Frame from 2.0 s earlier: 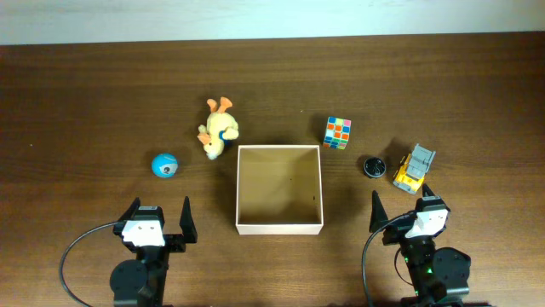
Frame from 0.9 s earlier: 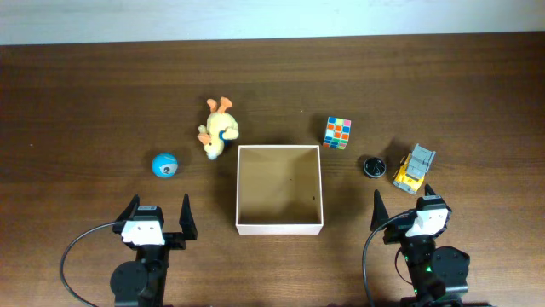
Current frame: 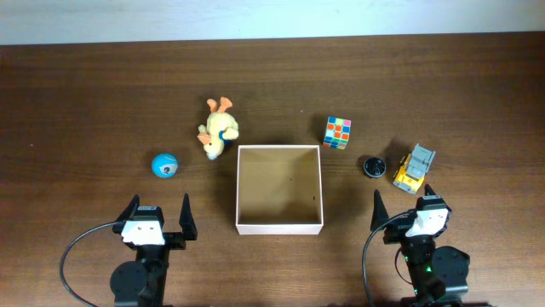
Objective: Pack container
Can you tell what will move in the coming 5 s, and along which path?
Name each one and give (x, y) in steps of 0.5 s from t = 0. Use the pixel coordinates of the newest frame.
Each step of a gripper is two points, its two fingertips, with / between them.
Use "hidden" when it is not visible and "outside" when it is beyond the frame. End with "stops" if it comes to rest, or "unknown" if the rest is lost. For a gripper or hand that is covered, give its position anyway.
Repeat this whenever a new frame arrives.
robot's right gripper: (377, 191)/(421, 187) (382, 190)/(425, 187) (393, 176)/(441, 176) (364, 157)/(404, 160) (371, 123)/(413, 127) (369, 102)/(410, 108) (353, 125)/(389, 131) (374, 156)/(415, 170) (390, 130)/(426, 155) (390, 147)/(427, 167) (405, 144)/(441, 163)

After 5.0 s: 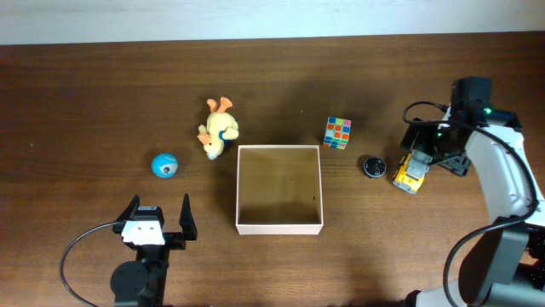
yellow and grey toy truck: (414, 169) (414, 169) (414, 169) (414, 169) (414, 169) (415, 171) (419, 167) (416, 151) (357, 145) (299, 139) (284, 150)
robot's right gripper: (405, 144)/(441, 163) (407, 146)/(442, 165) (403, 156)/(438, 174) (403, 159)/(431, 174) (403, 162)/(428, 173) (406, 165)/(423, 172) (407, 168)/(423, 175) (421, 136)/(439, 141) (370, 109)/(389, 108) (287, 136)/(305, 130) (255, 154)/(273, 148)

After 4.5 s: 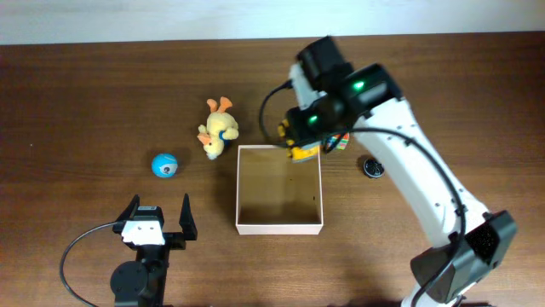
yellow and grey toy truck: (299, 139) (284, 150) (269, 161) (262, 164) (261, 164) (258, 167) (251, 174) stops
robot's right gripper: (287, 136)/(305, 130) (255, 154)/(273, 148) (256, 159)/(274, 156) (249, 165)/(267, 162) (251, 165)/(268, 163) (245, 171)/(262, 169) (235, 176)/(261, 172) (238, 177)/(266, 171) (274, 131)/(304, 129) (327, 94)/(360, 99) (323, 104)/(355, 107)

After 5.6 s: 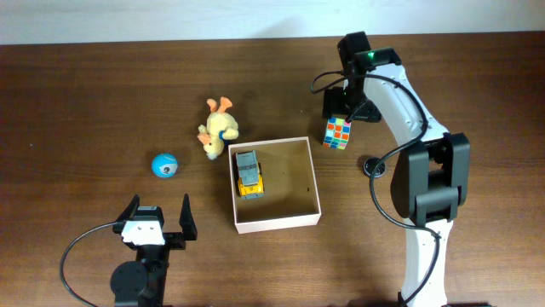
robot's right gripper: (329, 116)/(362, 119) (324, 118)/(355, 120) (326, 132)/(353, 135) (327, 132)/(351, 134) (328, 134)/(350, 133) (329, 135)/(349, 133) (330, 114)/(351, 112) (330, 110)/(358, 104) (329, 122)/(358, 116) (329, 134)/(357, 128) (330, 136)/(351, 132)

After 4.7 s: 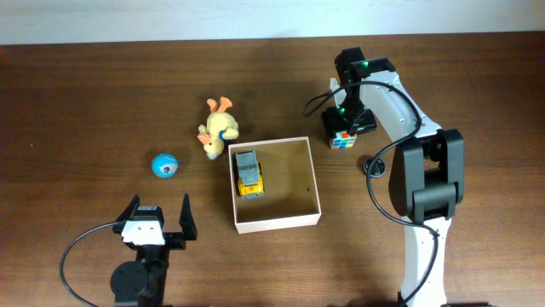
multicoloured puzzle cube: (342, 134) (343, 134) (343, 135) (344, 131) (348, 108) (313, 113) (291, 127) (292, 142) (292, 157) (291, 163) (290, 167)
robot's right gripper: (329, 137)/(354, 133) (330, 136)/(350, 132) (331, 136)/(349, 133) (333, 137)/(351, 134) (335, 107)/(355, 103) (302, 110)/(322, 103) (272, 134)/(291, 123) (280, 155)/(299, 146) (281, 163)/(300, 154) (280, 158)/(300, 152) (280, 157)/(301, 152)

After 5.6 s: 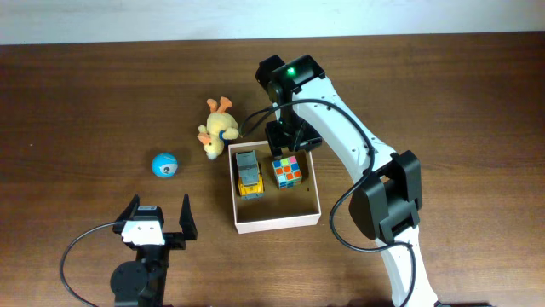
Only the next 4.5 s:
multicoloured puzzle cube: (288, 172) (288, 172) (288, 172) (288, 172) (289, 172) (291, 174) (299, 167) (303, 166) stops
robot's right gripper: (279, 158)/(302, 152) (280, 164)/(304, 157) (258, 182)/(269, 175) (264, 189)/(272, 183) (263, 185)/(270, 181) (269, 181)/(274, 177) (277, 172)/(282, 168) (283, 169)/(287, 165) (276, 136)/(287, 128) (348, 113)/(385, 109)

